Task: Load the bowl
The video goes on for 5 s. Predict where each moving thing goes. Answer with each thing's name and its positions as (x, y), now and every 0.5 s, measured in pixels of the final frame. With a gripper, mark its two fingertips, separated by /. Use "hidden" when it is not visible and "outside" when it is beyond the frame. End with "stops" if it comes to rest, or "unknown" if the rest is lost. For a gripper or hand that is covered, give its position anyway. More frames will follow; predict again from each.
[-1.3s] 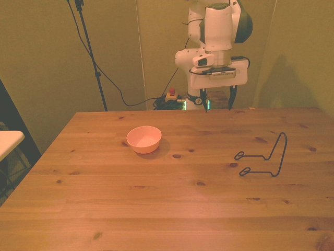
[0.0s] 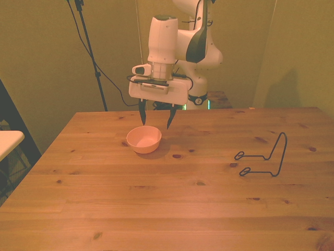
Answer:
pink bowl: (144, 140) (144, 140) (144, 140) (145, 140) (147, 140) (193, 138) (239, 135) (258, 137) (259, 141) (263, 146) (264, 151)
robot gripper: (144, 125)/(168, 129) (147, 133)/(167, 136) (151, 140)/(166, 144) (155, 144)/(165, 148) (159, 144)/(164, 147) (206, 136)/(211, 138) (253, 129)/(259, 130) (271, 127)/(278, 128) (270, 130)/(278, 131) (273, 134)/(280, 135) (273, 140)/(280, 140)

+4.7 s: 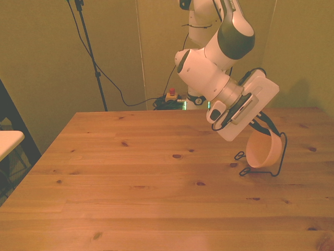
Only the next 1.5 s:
robot gripper: (273, 136)/(281, 137) (273, 143)/(280, 143) (275, 145)/(282, 140) (241, 120)/(257, 104)

